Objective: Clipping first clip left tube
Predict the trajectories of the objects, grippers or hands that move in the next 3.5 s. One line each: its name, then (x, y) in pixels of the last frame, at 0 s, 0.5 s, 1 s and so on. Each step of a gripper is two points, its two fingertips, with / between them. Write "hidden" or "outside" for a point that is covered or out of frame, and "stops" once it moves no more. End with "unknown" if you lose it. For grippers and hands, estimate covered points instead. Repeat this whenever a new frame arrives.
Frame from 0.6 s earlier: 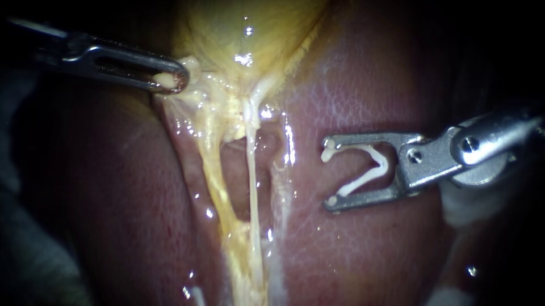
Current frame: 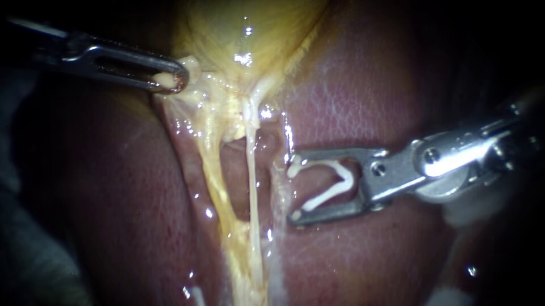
white surgical clip: (324, 184) (292, 196) (264, 207) (248, 211) (233, 215) (220, 226) (211, 241) (205, 242)
yellowish tissue tube: (220, 197) (220, 197) (220, 197) (219, 197) (218, 197) (215, 202) (212, 210) (209, 212)
right gripper: (290, 158)/(290, 219) (262, 175)/(259, 231) (235, 189)/(231, 240) (221, 192)/(217, 243) (206, 195)/(203, 246) (191, 208)/(190, 257) (182, 228)/(183, 268) (177, 234)/(177, 263)

